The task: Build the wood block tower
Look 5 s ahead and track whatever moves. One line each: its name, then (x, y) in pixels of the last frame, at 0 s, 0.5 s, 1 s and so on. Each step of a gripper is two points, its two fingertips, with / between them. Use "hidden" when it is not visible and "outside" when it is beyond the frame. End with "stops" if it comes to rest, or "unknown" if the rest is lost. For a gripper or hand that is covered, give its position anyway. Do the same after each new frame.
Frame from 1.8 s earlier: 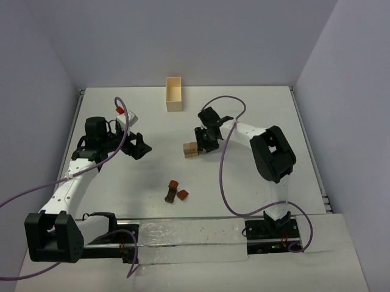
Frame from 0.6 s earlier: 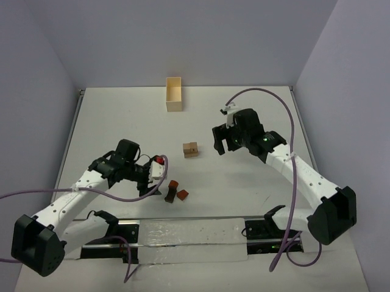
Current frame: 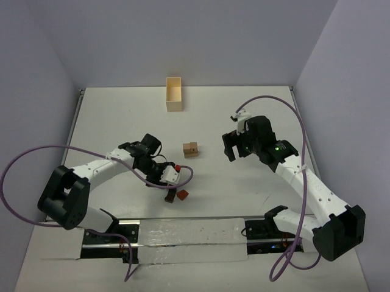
orange rounded wood block: (174, 184) (174, 184) hidden hidden (185, 160) (187, 150) (188, 144) stops
robot's left gripper: (168, 177)/(164, 189) (172, 174)/(168, 185) (178, 179)/(173, 189) (177, 182)/(174, 188) (185, 162)/(184, 168) (188, 146)/(188, 153) (188, 139)/(189, 145) (189, 142)/(190, 148) stops
robot's right gripper: (225, 151)/(243, 142) (224, 152)/(242, 143) (225, 152)/(242, 143) (225, 152)/(242, 143) (226, 151)/(243, 141) (237, 135)/(257, 127) (238, 134)/(257, 126) (237, 134)/(257, 125) stops

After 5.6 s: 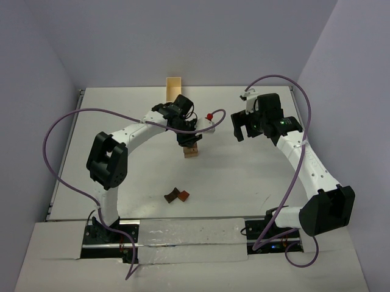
dark brown arch block: (172, 195) (172, 195) (172, 195) (172, 195) (172, 195) hidden hidden hidden (181, 156) (175, 154) (162, 148)
robot's left gripper: (192, 141)/(192, 147) (191, 143)/(192, 149) (192, 133)/(193, 151) (174, 111)/(178, 134) (163, 177)/(155, 198) (176, 192)/(162, 207) (182, 187)/(168, 202) (178, 195)/(167, 205) (187, 156)/(182, 170) (180, 150)/(174, 161) (167, 140)/(160, 157)
robot's right gripper: (235, 134)/(254, 126) (235, 134)/(254, 126) (235, 134)/(253, 127) (234, 133)/(253, 126) (233, 135)/(251, 127) (233, 139)/(251, 131) (233, 142)/(250, 133) (233, 142)/(250, 133) (233, 125)/(250, 112) (206, 139)/(215, 113) (179, 152)/(188, 130)

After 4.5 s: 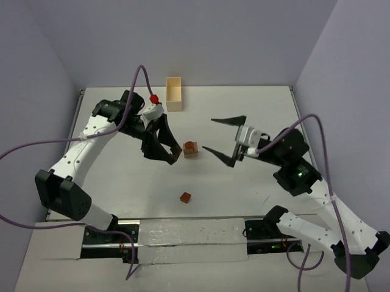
dark brown arch block: (175, 154) (162, 148) (162, 149) (160, 146) (164, 150) (165, 150) (167, 151) (170, 150) hidden (198, 137) (195, 132)
robot's left gripper: (180, 148)/(174, 159) (167, 141)/(160, 157) (167, 141)/(160, 158) (167, 139)/(160, 156) (170, 143)/(163, 159) (171, 143)/(164, 158) (172, 144)/(163, 161) (161, 133)/(156, 153) (154, 130)/(153, 153) (145, 130)/(147, 153) (134, 126)/(138, 147)
robot's right gripper: (202, 144)/(211, 118) (178, 152)/(188, 130) (167, 161)/(174, 143) (161, 155)/(168, 139) (164, 151)/(174, 136) (164, 152)/(171, 141) (163, 154)/(166, 148) (177, 149)/(178, 141) (208, 146)/(206, 138) (201, 138)/(200, 131) (197, 134)/(197, 127)

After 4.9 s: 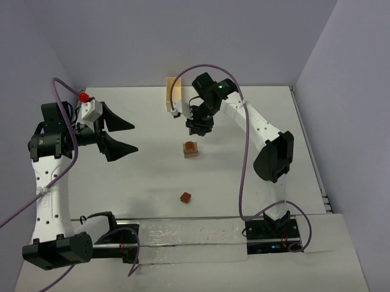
dark brown arch block: (196, 131) (189, 134) (188, 141) (188, 142) (189, 142) (190, 144) (190, 144) (190, 144) hidden (190, 144) (190, 144)
robot's right gripper: (199, 135)/(198, 128) (190, 136)/(190, 129) (189, 143)/(188, 136) (190, 144)/(188, 137) (190, 144)/(188, 138) (191, 146)/(189, 140) (192, 146)/(190, 140) (192, 147)/(191, 141) (193, 153)/(189, 136) (189, 148)/(186, 129) (204, 129)/(207, 103)

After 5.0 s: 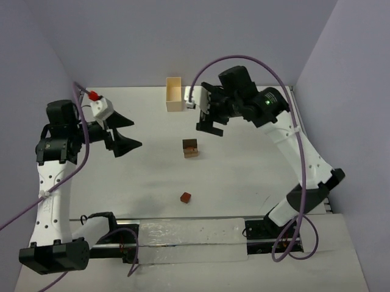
red-brown wedge block: (185, 197) (185, 197) (185, 197) (185, 197) (185, 197) (187, 197) (191, 191) (194, 174) (190, 166) (186, 161) (186, 162)
robot's left gripper: (135, 123)/(143, 142) (169, 169)/(177, 186) (180, 181)/(192, 196) (184, 190)/(196, 204) (182, 194)/(193, 207) (184, 197)/(189, 202) (189, 191)/(194, 195) (194, 159)/(196, 159) (192, 160)/(191, 156) (190, 166)/(190, 161) (191, 166)/(191, 161)
robot's right gripper: (204, 129)/(207, 103) (236, 151)/(249, 132) (241, 148)/(257, 132) (241, 148)/(256, 133) (241, 150)/(256, 134) (241, 151)/(255, 135) (237, 151)/(251, 134) (242, 135)/(256, 113) (223, 150)/(226, 135) (200, 163)/(198, 153) (189, 168)/(187, 158)

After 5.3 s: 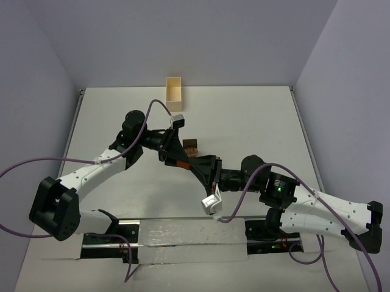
red-brown wedge block: (186, 162) (186, 162) (186, 162) (185, 161) (185, 161) (187, 162) (193, 169) (199, 156) (196, 137) (194, 131) (193, 130)
robot's left gripper: (190, 166)/(190, 161) (189, 165)/(190, 160) (189, 165)/(189, 160) (189, 164)/(189, 159) (189, 164)/(189, 159) (187, 170)/(189, 154) (175, 151)/(179, 138) (157, 138)/(165, 132) (156, 136)/(161, 137) (152, 133)/(157, 135) (151, 133)/(157, 135)
robot's right gripper: (188, 167)/(187, 159) (188, 166)/(188, 160) (188, 166)/(188, 160) (188, 165)/(188, 160) (188, 165)/(188, 160) (190, 164)/(189, 159) (196, 174)/(194, 167) (204, 158)/(203, 150) (197, 139)/(196, 131) (197, 137)/(196, 130) (193, 134)/(193, 127)

